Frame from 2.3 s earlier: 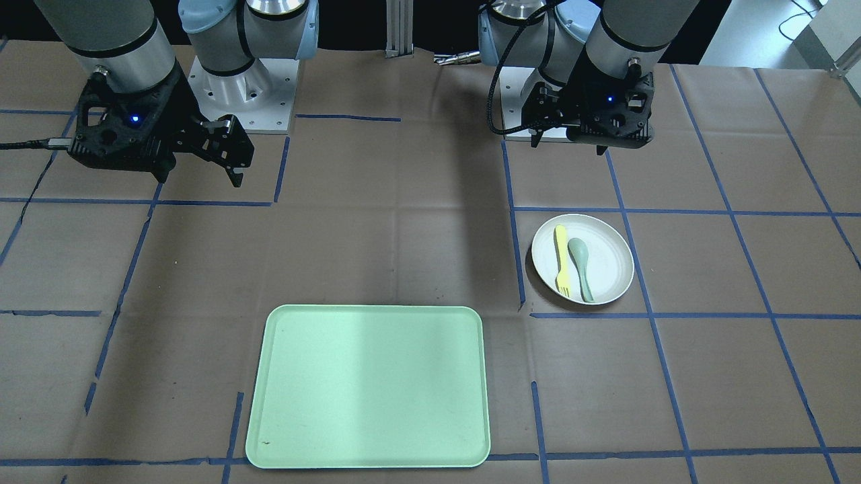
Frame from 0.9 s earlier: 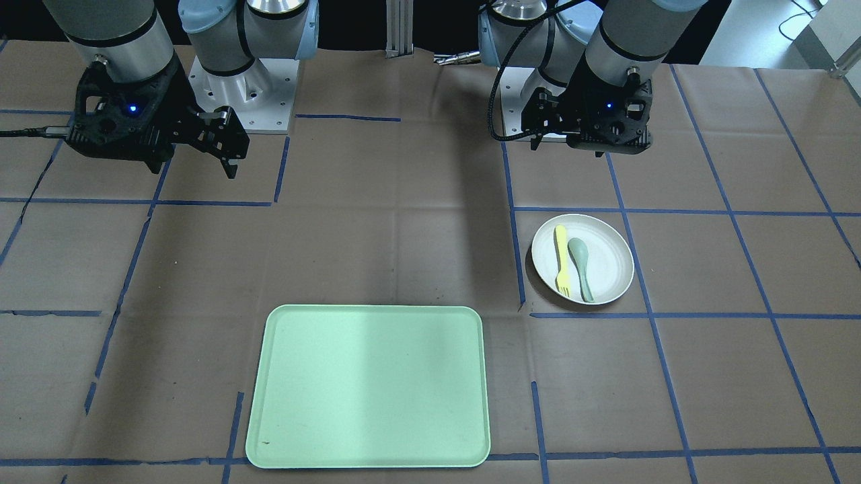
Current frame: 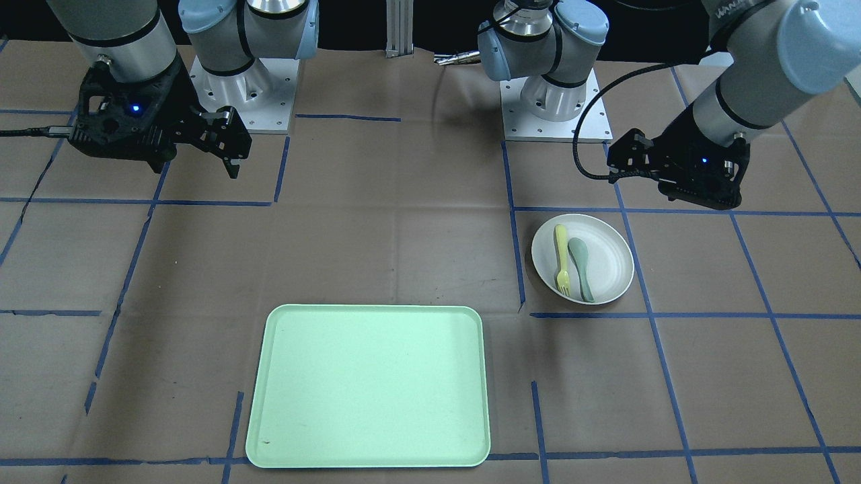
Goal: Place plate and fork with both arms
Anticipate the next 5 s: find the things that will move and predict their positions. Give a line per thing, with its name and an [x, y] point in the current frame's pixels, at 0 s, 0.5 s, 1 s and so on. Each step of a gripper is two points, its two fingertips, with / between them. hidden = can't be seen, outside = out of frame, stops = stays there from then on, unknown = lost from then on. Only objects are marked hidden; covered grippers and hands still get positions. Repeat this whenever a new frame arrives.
white round plate: [583, 258] [583, 258] [583, 258] [582, 258] [582, 259] [581, 259] [559, 270] [533, 283] [494, 310] [438, 358] [405, 387]
yellow plastic fork: [562, 261] [562, 261] [562, 261] [562, 261] [562, 261] [561, 261] [539, 273] [514, 287] [476, 316] [421, 364] [388, 393]
grey-green spoon: [581, 266] [581, 266] [581, 266] [581, 266] [580, 267] [580, 267] [558, 278] [534, 291] [497, 319] [443, 367] [410, 396]
robot's left gripper: [667, 197]/[613, 182] [677, 253]/[632, 233] [665, 274]/[626, 254] [652, 279]/[617, 260] [638, 279]/[615, 267] [626, 274]/[623, 272] [625, 275]/[624, 274] [602, 281]/[601, 281] [554, 314]/[552, 314] [497, 370]/[495, 370] [460, 399]/[458, 398]

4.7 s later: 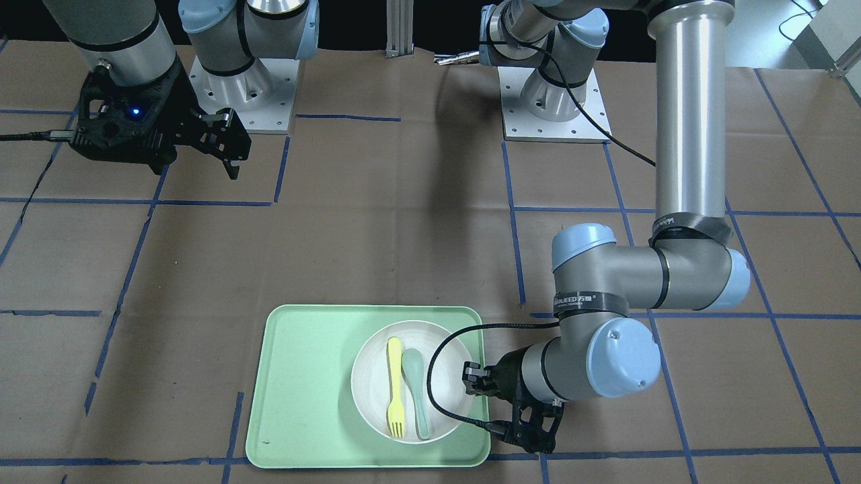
white round plate: [412, 380] [399, 392] stops
yellow plastic fork: [396, 387] [382, 399] stops
grey-green spoon: [417, 390] [403, 401] stops
robot's left gripper: [472, 387]/[470, 387] [454, 401]/[452, 400] [463, 398]/[439, 393] [508, 340]/[454, 327] [558, 196]/[496, 183] [582, 104]/[521, 99] [596, 122]/[536, 119] [603, 137]/[541, 134] stops
robot's right gripper: [235, 174]/[167, 170] [235, 174]/[167, 170] [235, 175]/[167, 170] [236, 177]/[167, 173] [239, 195]/[170, 191] [262, 231]/[194, 230] [325, 300]/[257, 299] [384, 359]/[320, 358] [390, 380]/[335, 380] [388, 387]/[346, 387] [383, 387]/[358, 387]

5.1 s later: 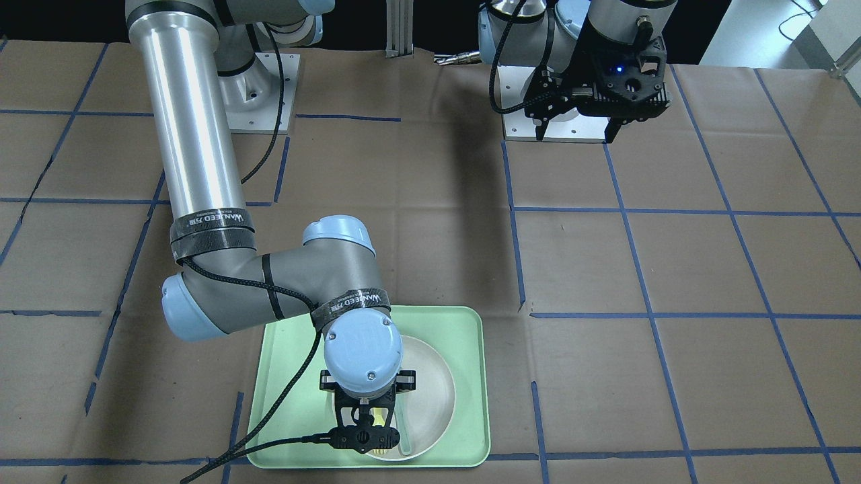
yellow plastic fork: [377, 403] [377, 403] [377, 403] hidden hidden hidden [359, 397] [323, 391] [292, 386] [292, 391] [292, 394]
robot's right gripper: [382, 387]/[360, 387] [386, 386]/[364, 386] [386, 386]/[364, 386] [384, 387]/[366, 386] [381, 388]/[369, 388] [382, 390]/[371, 390] [376, 365]/[363, 364] [328, 354]/[316, 352] [306, 370]/[295, 369] [304, 376]/[293, 375] [305, 375]/[276, 372]

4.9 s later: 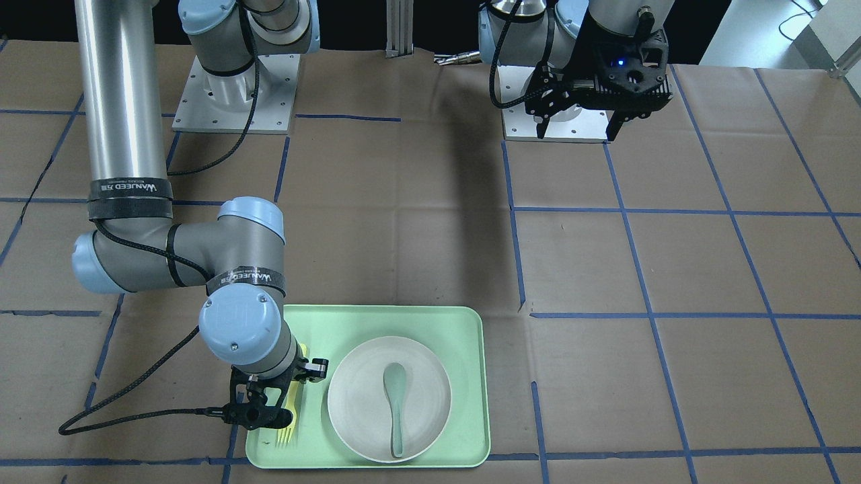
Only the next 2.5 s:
robot's right gripper: [302, 376]/[285, 374] [301, 352]/[245, 347] [252, 265]/[189, 263] [244, 189]/[178, 186] [240, 173]/[172, 169] [240, 171]/[172, 168]

